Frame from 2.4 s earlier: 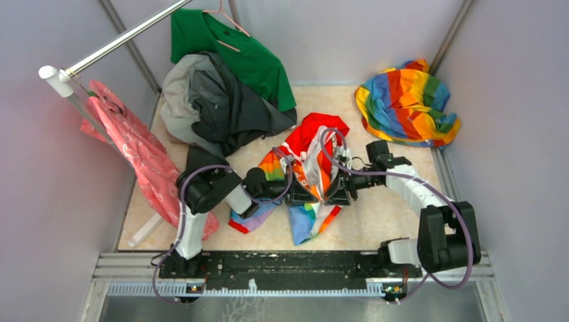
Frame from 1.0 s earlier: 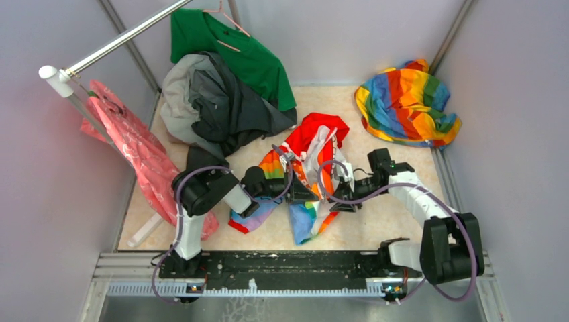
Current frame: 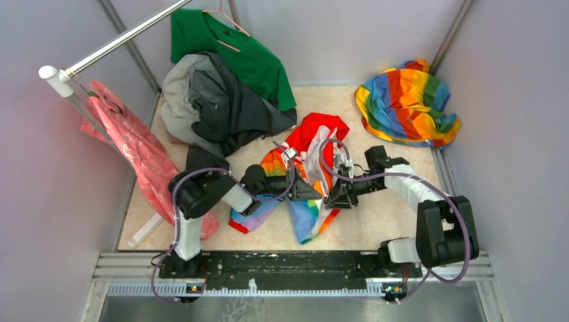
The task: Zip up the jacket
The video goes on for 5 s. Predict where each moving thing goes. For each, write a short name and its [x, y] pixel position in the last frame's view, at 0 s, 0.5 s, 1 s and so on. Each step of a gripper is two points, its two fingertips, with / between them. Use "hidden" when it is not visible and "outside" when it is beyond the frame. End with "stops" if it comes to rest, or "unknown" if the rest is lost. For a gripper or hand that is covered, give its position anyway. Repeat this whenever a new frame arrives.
robot's right gripper: [324, 206]/[324, 202] [324, 205]/[324, 204] [325, 208]/[325, 208] [325, 208]/[325, 207] [325, 206]/[324, 205] [323, 203]/[323, 203] [323, 198]/[323, 198] [324, 192]/[324, 192] [326, 199]/[325, 197] [331, 200]/[330, 193] [329, 206]/[326, 194]

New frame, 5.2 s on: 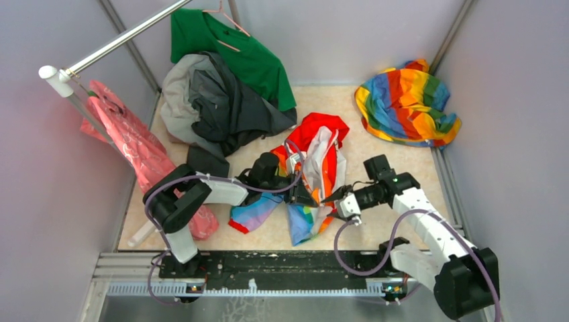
robot's right gripper: [326, 214]/[321, 203] [322, 216]/[317, 207] [322, 212]/[317, 204] [320, 208]/[317, 201] [320, 207]/[317, 202] [321, 207]/[318, 201] [322, 204]/[319, 197] [322, 202]/[320, 198] [321, 200]/[321, 200] [321, 199]/[321, 199] [320, 205]/[319, 205]

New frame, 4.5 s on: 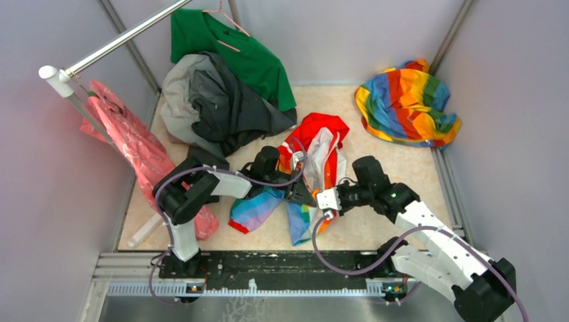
robot's right gripper: [321, 199]/[321, 198] [320, 205]/[319, 205] [319, 206]/[319, 206] [319, 205]/[319, 204] [320, 202]/[320, 202] [320, 210]/[320, 209] [322, 223]/[318, 217] [321, 220]/[317, 214] [319, 213]/[317, 210] [318, 212]/[316, 209] [322, 212]/[319, 203]

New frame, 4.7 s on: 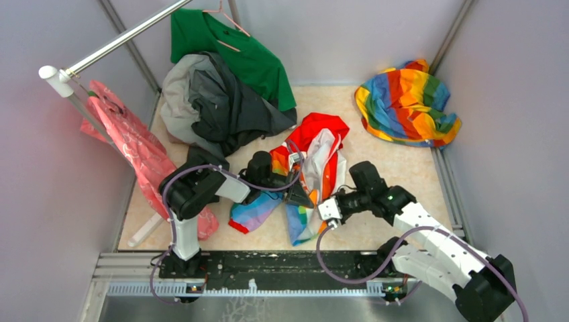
robot's left gripper: [313, 206]/[313, 206] [316, 200]/[316, 200] [317, 197]/[317, 197] [318, 196]/[318, 196] [317, 198]/[317, 198] [313, 200]/[313, 200] stops
robot's right gripper: [319, 212]/[317, 207] [324, 210]/[321, 197] [324, 208]/[322, 195] [322, 205]/[321, 192] [322, 203]/[321, 193] [322, 207]/[322, 196] [322, 205]/[321, 195] [321, 203]/[321, 196] stops

